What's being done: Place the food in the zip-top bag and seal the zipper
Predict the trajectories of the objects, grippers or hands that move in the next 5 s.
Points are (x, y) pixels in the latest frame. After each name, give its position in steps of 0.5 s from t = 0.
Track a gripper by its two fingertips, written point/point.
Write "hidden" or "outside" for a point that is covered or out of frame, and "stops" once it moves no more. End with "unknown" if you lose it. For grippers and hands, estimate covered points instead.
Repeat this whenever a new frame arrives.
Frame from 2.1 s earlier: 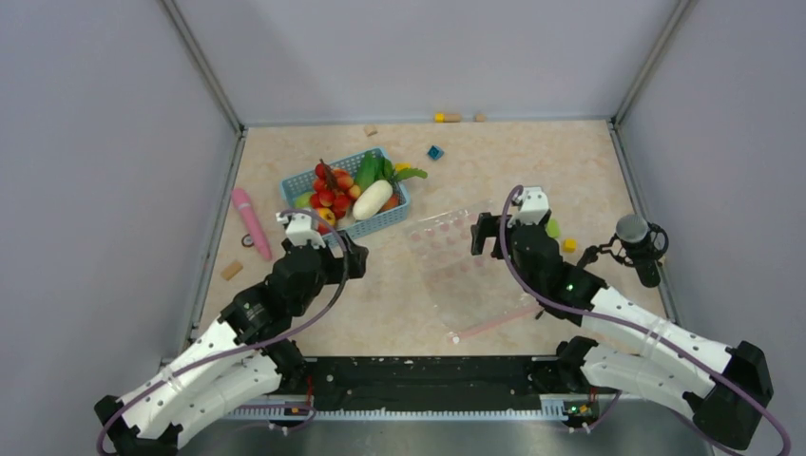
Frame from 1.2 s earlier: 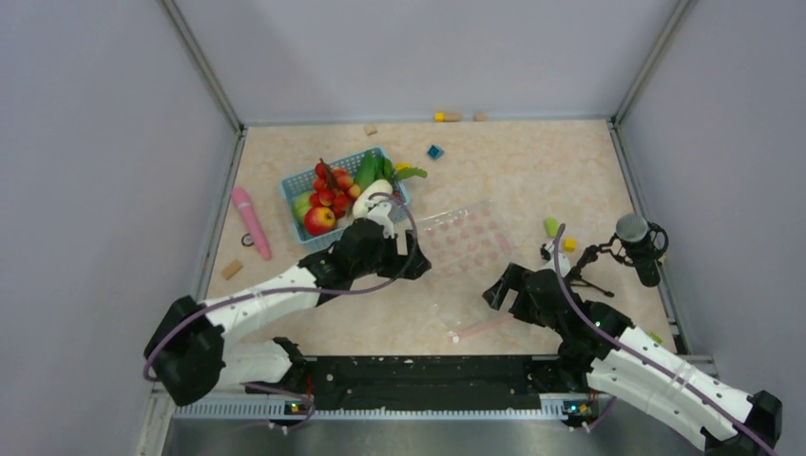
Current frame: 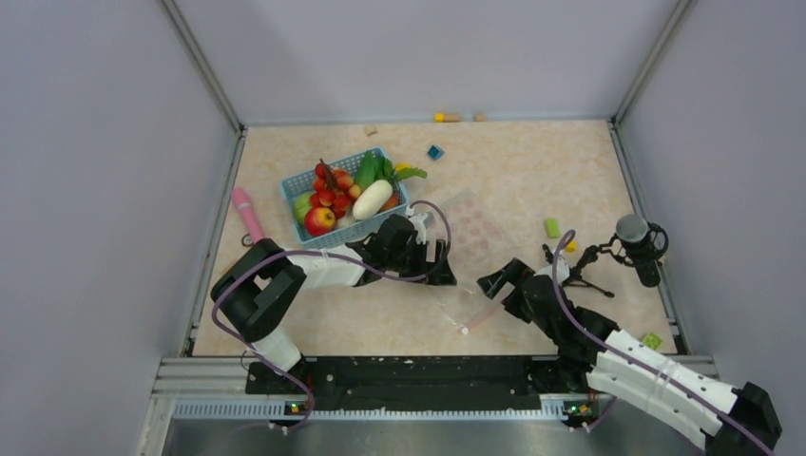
clear zip-top bag: (469, 261) (466, 256) (462, 249) (452, 242) (448, 241) (446, 252) (443, 269) (440, 287) stops
left gripper: (443, 242)/(456, 283) (443, 243)/(457, 286) (440, 241)/(454, 285) (444, 235)/(461, 276) (448, 237)/(462, 273) (446, 253)/(457, 281) (441, 277)/(450, 295) (437, 300)/(444, 310) (433, 309)/(438, 316) stops
right gripper: (479, 282)/(511, 261) (480, 275)/(506, 258) (483, 264)/(491, 261) (465, 249)/(471, 245) (459, 246)/(463, 242) (462, 251)/(463, 243) (468, 259)/(464, 246) (474, 267)/(465, 249) (484, 273)/(470, 250) (486, 275)/(471, 255) (480, 275)/(466, 257)

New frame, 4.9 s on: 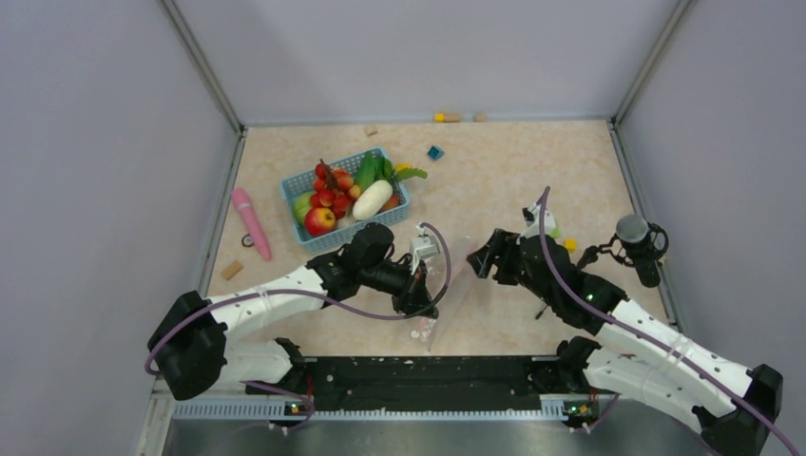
clear zip-top bag: (443, 287) (441, 289) (440, 291) (440, 292) (439, 292) (435, 279) (427, 262) (427, 261) (428, 259) (423, 253) (414, 253)
left gripper: (433, 309)/(438, 316) (433, 309)/(438, 317) (432, 310)/(437, 318) (433, 311)/(438, 319) (434, 310)/(440, 318) (432, 272)/(446, 307) (427, 221)/(449, 247) (426, 200)/(447, 226) (429, 202)/(449, 228) (428, 218)/(434, 231) (421, 229)/(426, 238)
right gripper: (481, 276)/(467, 258) (473, 273)/(460, 257) (464, 270)/(452, 256) (459, 262)/(451, 249) (456, 255)/(452, 248) (452, 232)/(448, 226) (451, 211)/(448, 205) (450, 210)/(447, 204) (451, 209)/(448, 203) (452, 209)/(450, 203) (455, 228)/(452, 219)

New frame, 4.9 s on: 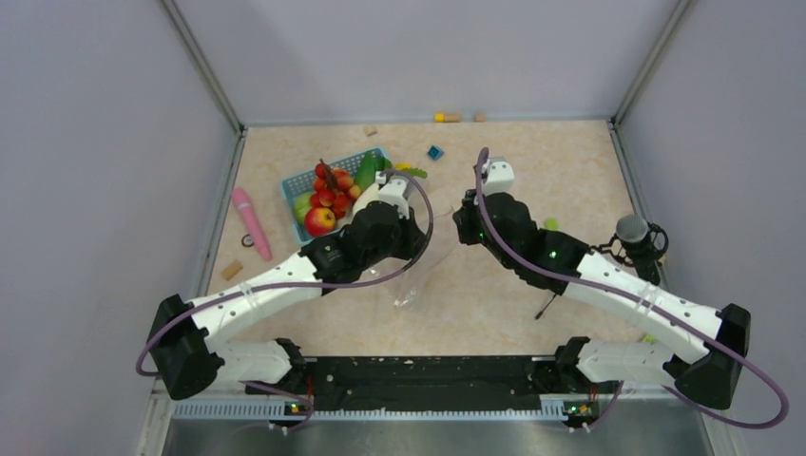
clear zip-top bag: (414, 253) (412, 252) (419, 249) (453, 232) (468, 227) (455, 236) (463, 235) stops
bunch of red fruit: (332, 189) (332, 189) (332, 189) (332, 189) (332, 189) (332, 189) (332, 189) (332, 189) (332, 189) (334, 190) (346, 200)
left gripper: (422, 229)/(427, 238) (417, 229)/(422, 237) (413, 227)/(418, 234) (417, 223)/(419, 231) (424, 219)/(428, 228) (400, 227)/(407, 242) (382, 214)/(399, 235) (340, 165)/(358, 195) (327, 158)/(339, 180) (332, 170)/(338, 180) (343, 178)/(349, 188)
right gripper: (456, 220)/(453, 214) (450, 257)/(445, 239) (448, 276)/(442, 263) (490, 242)/(486, 234) (489, 227)/(486, 220) (446, 239)/(442, 232) (449, 242)/(447, 235) (464, 246)/(461, 238) stops

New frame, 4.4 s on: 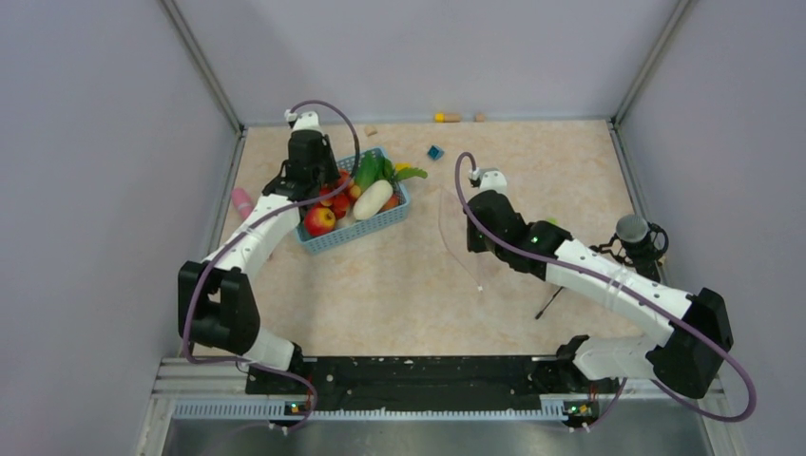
clear zip-top bag: (472, 234) (469, 234) (466, 234) (463, 234) (460, 234) (457, 234) (454, 234) (451, 234) (451, 240) (454, 239) (459, 236)
bunch of red fruit: (332, 189) (344, 198) (356, 208) (368, 217) (379, 227) (391, 236) (403, 246) (414, 255) (420, 253) (426, 246) (434, 239)
left gripper: (330, 169)/(336, 179) (342, 177)/(347, 187) (353, 186)/(359, 194) (365, 194)/(370, 202) (376, 203)/(381, 210) (388, 211)/(392, 218) (399, 219)/(403, 225) (411, 228)/(415, 233) (420, 217)/(423, 223) (427, 208)/(429, 214) (434, 203)/(436, 209)
right gripper: (471, 248)/(469, 241) (468, 245)/(465, 238) (465, 243)/(462, 236) (462, 240)/(459, 233) (459, 237)/(456, 231) (456, 234)/(453, 229) (453, 232)/(450, 226) (451, 229)/(447, 224) (446, 236)/(442, 231) stops

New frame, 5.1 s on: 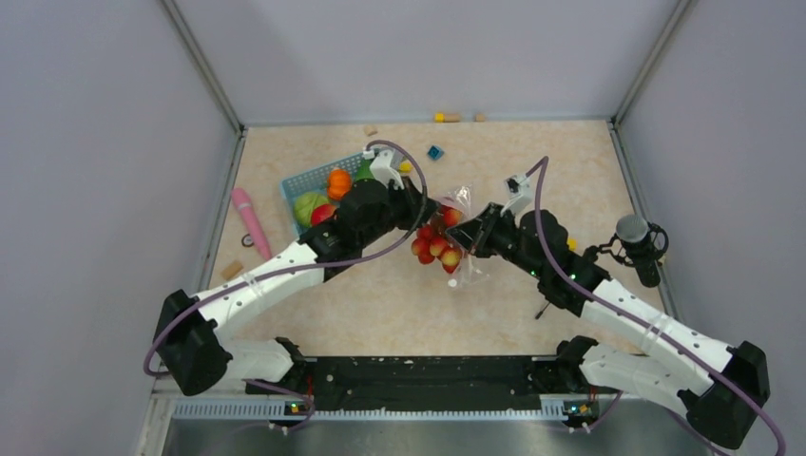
clear zip-top bag: (461, 236) (466, 234) (471, 233) (466, 231) (454, 212) (437, 187) (467, 202) (457, 213) (448, 219) (439, 226) (439, 233)
bunch of red fruit: (438, 239) (439, 245) (441, 250) (419, 247) (384, 230) (375, 231) (400, 222) (431, 203) (435, 222) (438, 241) (442, 252)
left gripper: (437, 203)/(438, 209) (435, 217)/(436, 223) (432, 231)/(435, 237) (410, 225)/(412, 232) (373, 206)/(374, 213) (364, 210)/(365, 217) (389, 199)/(390, 205) (417, 179)/(417, 184) (431, 203)/(431, 208) (446, 227)/(445, 233) (455, 239)/(454, 246)
right gripper: (452, 237)/(448, 232) (461, 233)/(457, 228) (469, 228)/(465, 223) (475, 222)/(472, 216) (469, 210)/(466, 204) (462, 194)/(458, 189) (474, 208)/(470, 202) (469, 218)/(467, 210) (465, 216)/(463, 209) stops

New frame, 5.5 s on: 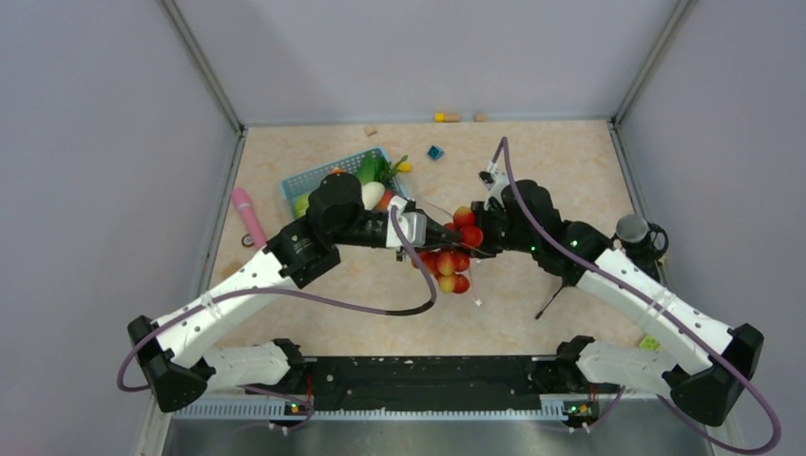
clear zip-top bag: (452, 246) (463, 243) (467, 239) (475, 235) (476, 230) (474, 227) (469, 230) (463, 234) stops
bunch of red fruit: (448, 252) (445, 251) (440, 254) (441, 257) (441, 248) (434, 239) (437, 236) stops
left gripper: (461, 236)/(460, 242) (440, 241)/(438, 247) (435, 247)/(433, 253) (438, 241)/(437, 247) (444, 220)/(443, 226) (436, 205)/(436, 211) (432, 203)/(432, 209) (429, 202)/(429, 207) (429, 205)/(429, 210) (432, 211)/(432, 216) (435, 216)/(435, 223)
right gripper: (471, 224)/(470, 217) (465, 230)/(462, 224) (458, 229)/(455, 224) (458, 228)/(455, 223) (457, 236)/(454, 231) (455, 243)/(451, 238) (460, 246)/(456, 240) (465, 248)/(461, 243) (463, 251)/(459, 246) (455, 253)/(452, 248) (448, 255)/(444, 250)

